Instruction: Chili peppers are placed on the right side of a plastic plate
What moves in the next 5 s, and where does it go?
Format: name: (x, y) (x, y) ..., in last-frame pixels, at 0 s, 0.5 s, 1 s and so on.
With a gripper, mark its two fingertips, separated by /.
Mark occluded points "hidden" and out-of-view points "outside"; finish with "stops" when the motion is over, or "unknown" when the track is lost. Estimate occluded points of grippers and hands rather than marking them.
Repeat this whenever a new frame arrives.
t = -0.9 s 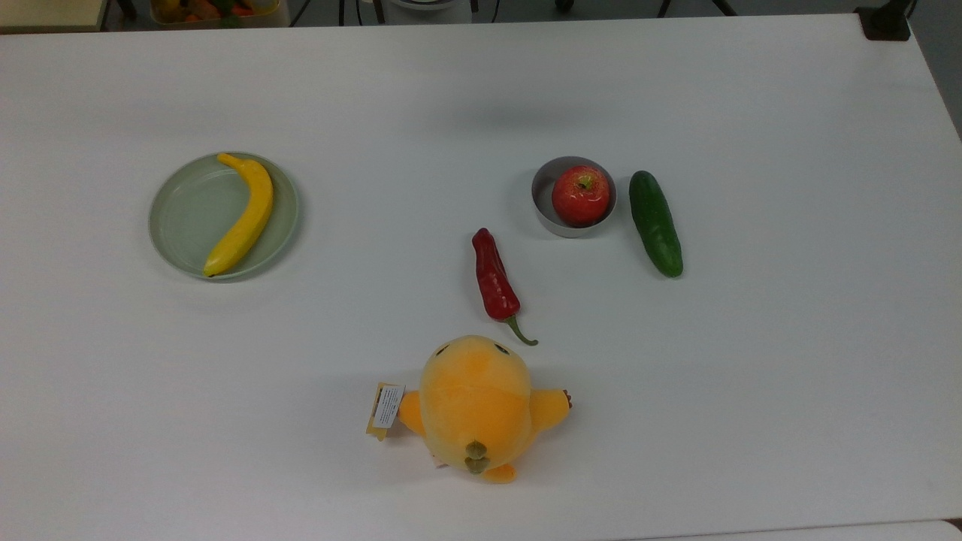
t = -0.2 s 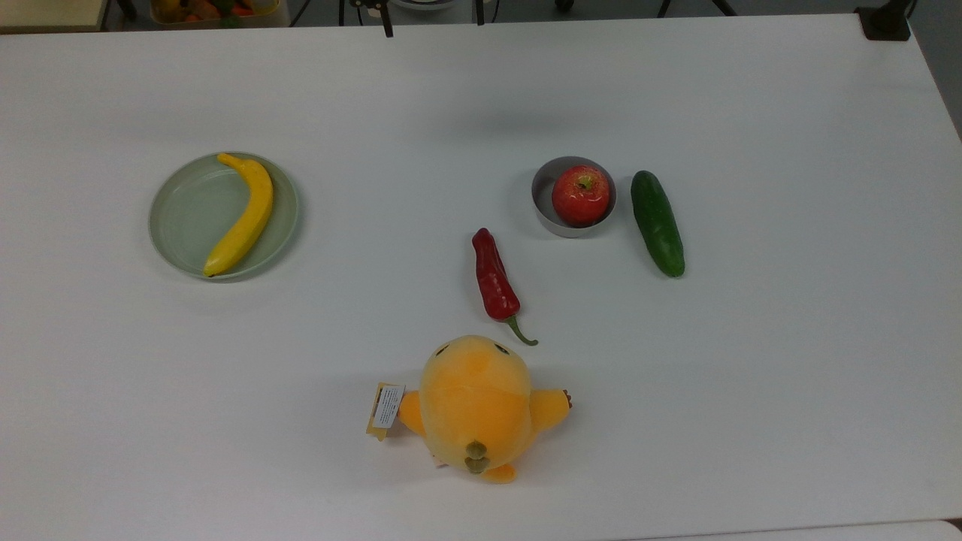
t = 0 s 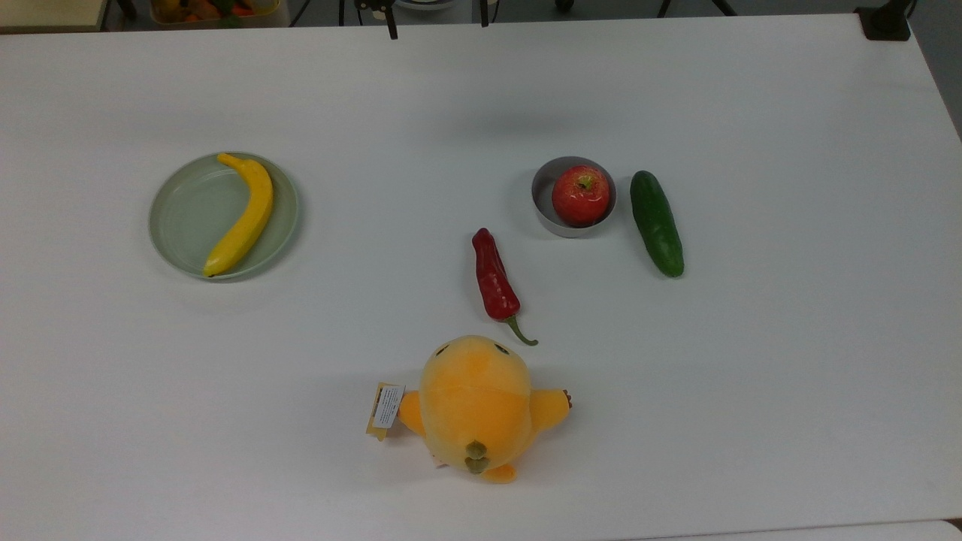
red chili pepper: (498, 283) (498, 283) (498, 283) (498, 283) (498, 283) (500, 283) (505, 285) (486, 276) (398, 240) (262, 205) (146, 199)
black two-finger robot gripper: (394, 38)/(486, 26) (412, 96)/(503, 83) (437, 186)/(522, 173) (452, 253)/(530, 244) (457, 276)/(531, 268) (471, 285)/(527, 278) (485, 288)/(521, 283) (466, 273)/(498, 269) (379, 230)/(415, 228) (244, 195)/(281, 193) (125, 197)/(161, 193)

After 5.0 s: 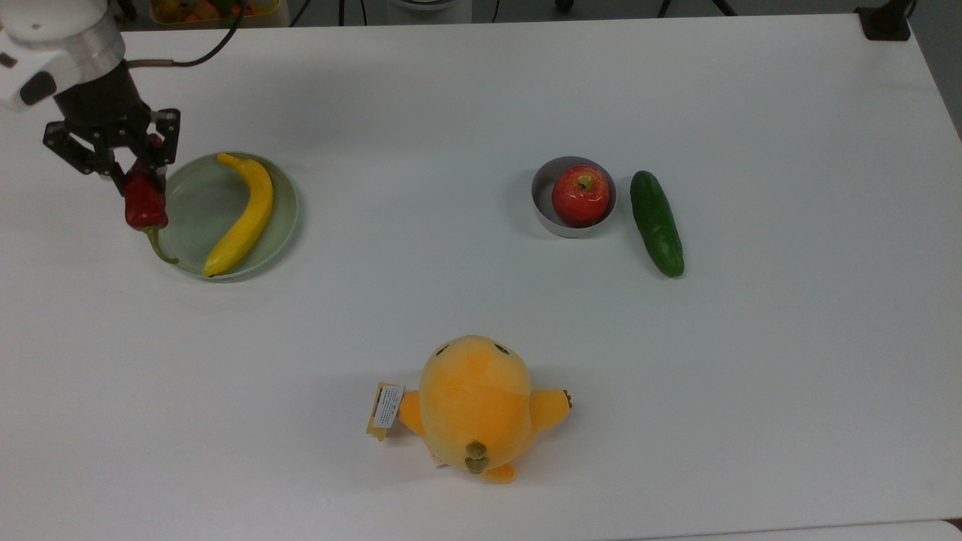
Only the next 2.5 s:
red chili pepper: (147, 197) (127, 223) (119, 239) stops
black two-finger robot gripper: (126, 195)/(162, 191) (107, 220)/(141, 216) (89, 233)/(137, 229) (58, 221)/(135, 219) (62, 136)/(154, 142) outside

